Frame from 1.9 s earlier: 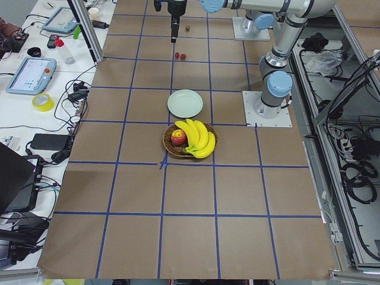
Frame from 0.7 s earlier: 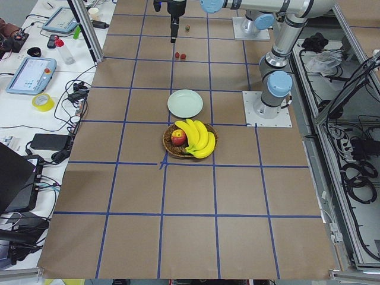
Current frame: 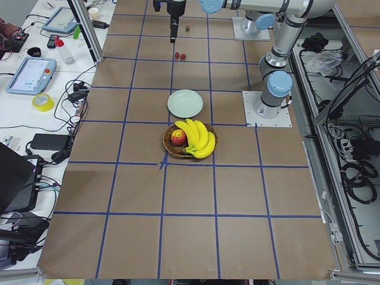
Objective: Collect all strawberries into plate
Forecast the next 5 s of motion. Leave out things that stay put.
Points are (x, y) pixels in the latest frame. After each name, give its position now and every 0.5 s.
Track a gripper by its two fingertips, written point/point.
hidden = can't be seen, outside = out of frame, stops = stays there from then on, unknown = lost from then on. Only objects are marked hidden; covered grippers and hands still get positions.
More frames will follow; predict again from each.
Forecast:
red strawberry: (177, 55) (177, 55) (177, 55) (177, 56) (178, 59) (180, 62) (182, 67) (185, 71) (185, 71) (185, 71) hidden
robot's left gripper: (173, 43)/(173, 31) (173, 43)/(173, 31) (173, 44)/(173, 32) (173, 43)/(173, 31) (173, 43)/(173, 31) (173, 43)/(173, 31) (173, 44)/(173, 32) (173, 44)/(173, 32) (170, 46)/(171, 34) (168, 56)/(169, 44) (176, 70)/(175, 58)
robot's right gripper: (182, 2)/outside (176, 30)/(178, 21) (173, 54)/(175, 46) (177, 60)/(178, 52) (177, 59)/(178, 56) (179, 64)/(179, 62) (186, 73)/(186, 71) (183, 65)/(184, 58) (176, 45)/(177, 37) (179, 50)/(180, 42) (181, 56)/(182, 49)

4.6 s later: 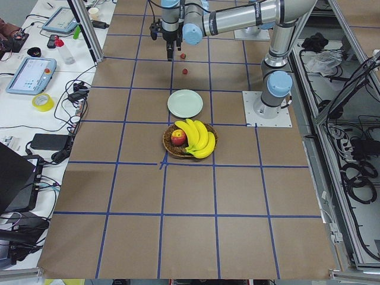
red strawberry: (185, 71) hidden hidden hidden hidden hidden (184, 72) (181, 73) (178, 84) (176, 98) (183, 102)
red strawberry: (183, 56) hidden hidden hidden hidden hidden hidden hidden hidden (184, 72) (184, 72)
robot's left gripper: (170, 61)/(170, 49) (178, 72)/(177, 61) (184, 78)/(183, 68) (188, 79)/(187, 69) (187, 78)/(186, 69) (185, 78)/(184, 69) (185, 76)/(184, 72) (182, 76)/(182, 72) (177, 87)/(177, 83) (176, 101)/(177, 97) (178, 106)/(179, 100)
robot's right gripper: (179, 51)/(181, 44) (182, 57)/(183, 50) (185, 60)/(185, 55) (183, 57)/(183, 54) (181, 54)/(181, 51) (180, 53)/(181, 50) (180, 52)/(181, 50) (181, 53)/(182, 51) (184, 63)/(185, 60) (187, 73)/(187, 70) (183, 66)/(184, 58)

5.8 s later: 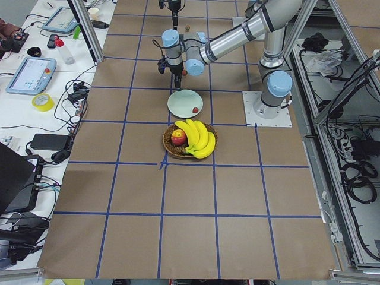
red strawberry: (184, 72) (184, 72) (184, 72) (183, 73) (180, 75) (177, 77) (177, 91) (177, 96) (178, 102) stops
red strawberry: (188, 28) (188, 28) (188, 28) (187, 27) (185, 26) (183, 26) (181, 34) hidden hidden hidden hidden
robot's left gripper: (180, 91)/(181, 80) (181, 80)/(180, 69) (181, 78)/(181, 69) (184, 77)/(184, 71) (186, 77)/(186, 73) (178, 82)/(178, 78) (178, 97)/(179, 93) (181, 106)/(181, 102) (180, 110)/(181, 101) (177, 108)/(178, 97) (177, 92)/(178, 81)
robot's right gripper: (175, 31)/(175, 23) (183, 28)/(181, 21) (188, 30)/(186, 23) (189, 33)/(187, 28) (187, 31)/(187, 28) (183, 30)/(183, 27) (182, 41)/(182, 38) (185, 63)/(185, 60) (186, 72)/(187, 69) (182, 59)/(183, 51) (179, 27)/(181, 19)

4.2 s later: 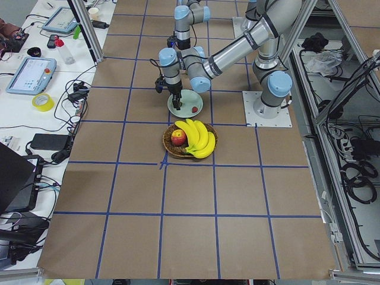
red strawberry: hidden hidden (186, 72) (186, 72) (186, 72) (186, 72) (183, 80) (179, 87) (177, 93) (180, 94) (182, 95)
robot's left gripper: (179, 110)/(180, 99) (176, 104)/(178, 93) (178, 84)/(179, 73) (184, 74)/(183, 64) (187, 75)/(187, 66) (187, 75)/(187, 70) (184, 74)/(185, 70) (175, 85)/(176, 81) (179, 99)/(179, 94) (182, 101)/(183, 96) (178, 91)/(180, 80)
robot's right gripper: (185, 71)/(186, 65) (180, 47)/(181, 39) (179, 15)/(181, 6) outside stops

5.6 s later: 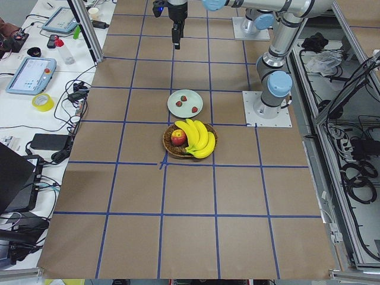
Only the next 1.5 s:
robot's left gripper: (178, 50)/(181, 39) (181, 42)/(184, 32) (180, 40)/(183, 30) (177, 40)/(180, 30)

